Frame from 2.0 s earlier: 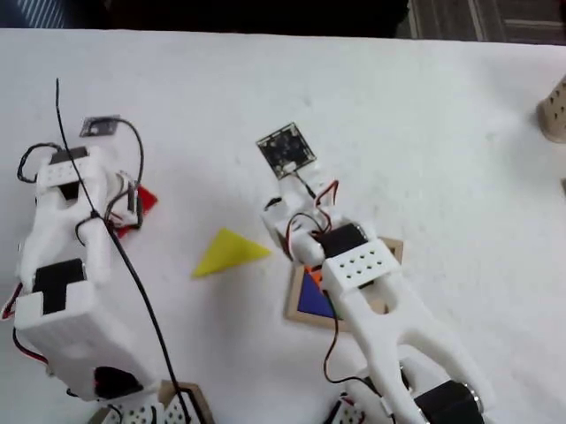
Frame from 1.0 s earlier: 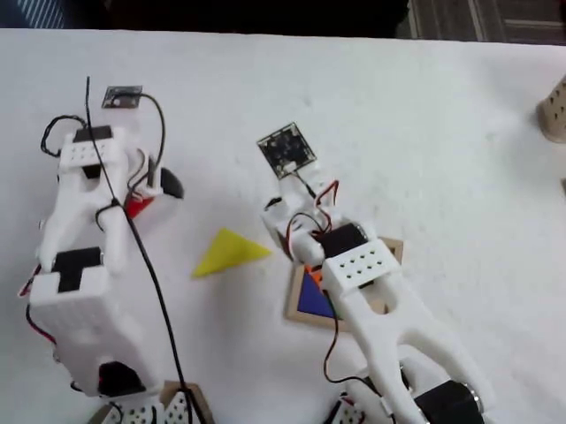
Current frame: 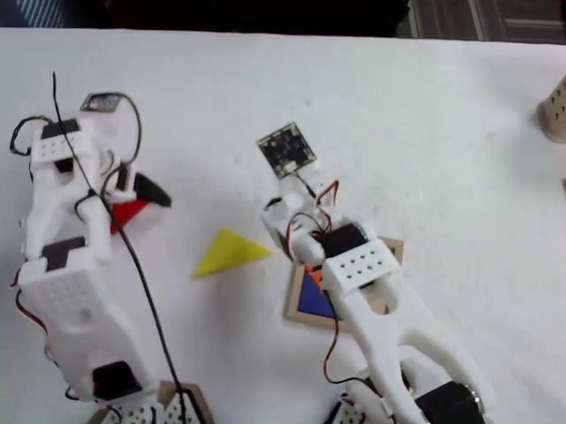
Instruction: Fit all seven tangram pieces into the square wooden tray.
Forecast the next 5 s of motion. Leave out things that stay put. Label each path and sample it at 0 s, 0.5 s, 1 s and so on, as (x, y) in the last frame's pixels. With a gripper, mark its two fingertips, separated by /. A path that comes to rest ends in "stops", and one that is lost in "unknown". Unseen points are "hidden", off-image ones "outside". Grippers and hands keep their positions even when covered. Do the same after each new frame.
red triangle piece: (125, 201) (124, 202) (124, 202) (134, 185) (127, 177) (127, 175) (128, 173) (127, 173) (127, 173) (123, 188) (123, 191)
left gripper: (170, 206)/(107, 193) (172, 210)/(107, 193) (157, 206)/(108, 192) (148, 204)/(117, 193) (156, 184)/(111, 177) (173, 172)/(111, 170) (172, 167)/(106, 165) (171, 175)/(107, 170) (157, 167)/(109, 167) (146, 184)/(110, 175) (146, 190)/(108, 178)

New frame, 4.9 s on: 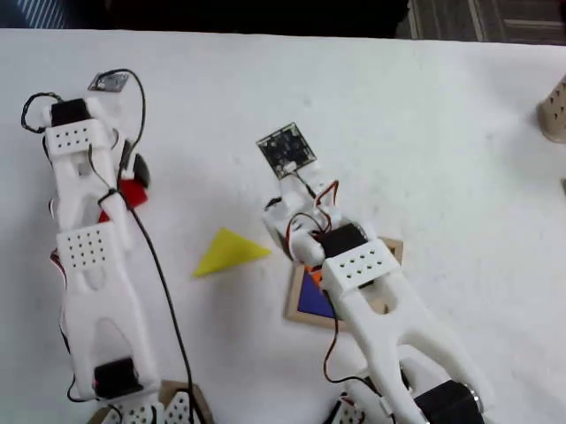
left gripper: (146, 187)/(110, 177) (145, 200)/(103, 181) (155, 193)/(104, 180) (156, 194)/(105, 180) (150, 200)/(108, 180) (149, 208)/(105, 182) (148, 211)/(104, 182) (142, 207)/(107, 183) (127, 192)/(105, 178) (115, 196)/(103, 184) (117, 196)/(105, 185)

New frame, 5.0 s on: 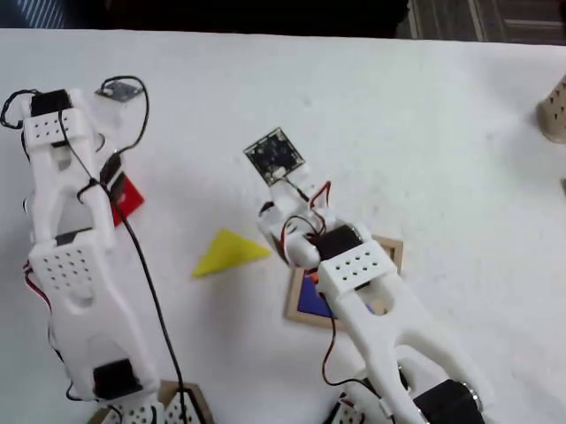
red triangle piece: (119, 199) (123, 195) (127, 191) (135, 185) (151, 175) (211, 185) (302, 227) (323, 261) (325, 276) (324, 284) (326, 285)
left gripper: (117, 196)/(105, 185) (122, 195)/(112, 185) (128, 195)/(118, 186) (138, 188)/(129, 182) (155, 174)/(146, 170) (217, 182)/(208, 178) (307, 227)/(300, 220) (328, 263)/(323, 256) (332, 279)/(330, 270) (331, 295)/(333, 277) (313, 278)/(308, 243)
right gripper: (310, 263)/(321, 257) (311, 263)/(321, 257) (311, 263)/(322, 257) (321, 258)/(331, 252) (344, 245)/(355, 240) (387, 243)/(399, 241) (434, 254)/(447, 256) (443, 258)/(456, 261) (448, 262)/(461, 266) stops

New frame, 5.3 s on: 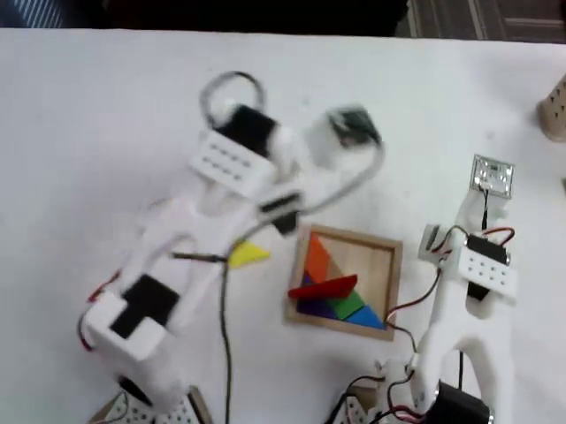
red triangle piece: (329, 287) (329, 287) (329, 287) (329, 287) (328, 283) (333, 275) (343, 267) (345, 265) (349, 260) (350, 255) (351, 253)
left gripper: (288, 234)/(268, 193) (211, 222)/(194, 203) (134, 210)/(120, 212) stops
right gripper: (446, 261)/(458, 264) (442, 259)/(455, 260) (438, 257)/(451, 255) (345, 312)/(355, 304) (325, 284)/(334, 276) (336, 278)/(346, 271) (330, 292)/(339, 284) (339, 287)/(348, 281) (349, 280)/(359, 274) (349, 271)/(360, 266) (358, 276)/(369, 271)

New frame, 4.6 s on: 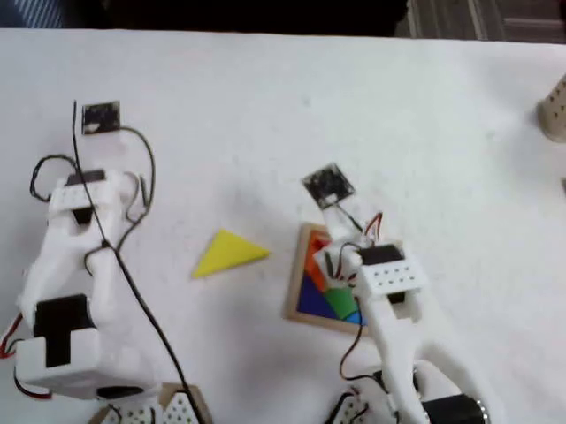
left gripper: (134, 210)/(120, 212) (134, 210)/(120, 212) (135, 211)/(121, 213) (137, 213)/(122, 215) (142, 214)/(126, 215) (161, 215)/(139, 215) (187, 232)/(162, 216) (214, 253)/(189, 218) (231, 266)/(207, 219) (231, 269)/(213, 222) (232, 272)/(219, 225)
right gripper: (348, 269)/(359, 264) (360, 277)/(371, 272) (372, 284)/(384, 280) (380, 285)/(392, 282) (374, 272)/(386, 269) (374, 265)/(386, 262) (376, 264)/(388, 261) (379, 264)/(390, 261) (379, 264)/(391, 261) (377, 264)/(388, 261) (375, 264)/(386, 261)

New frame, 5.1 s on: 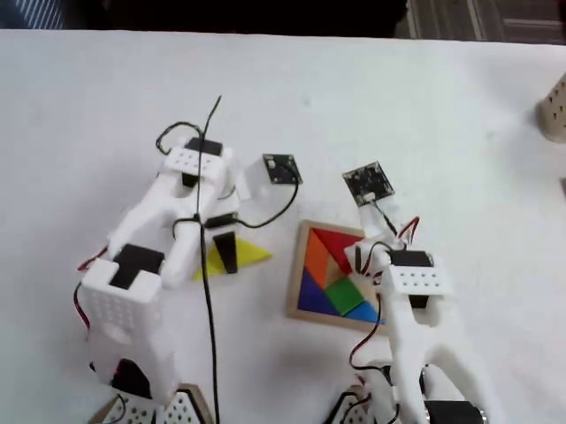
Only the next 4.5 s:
yellow triangle piece: (228, 254) (227, 244) (222, 238) (205, 224) (197, 219) (197, 219) (200, 219) (202, 221) (199, 228) (198, 232)
left gripper: (232, 273)/(220, 225) (238, 262)/(222, 222) (244, 249)/(220, 220) (212, 211)/(185, 205) (217, 198)/(158, 218) (229, 203)/(163, 231) (232, 207)/(175, 233) (235, 213)/(179, 234) (222, 224)/(176, 231) (238, 238)/(170, 240)

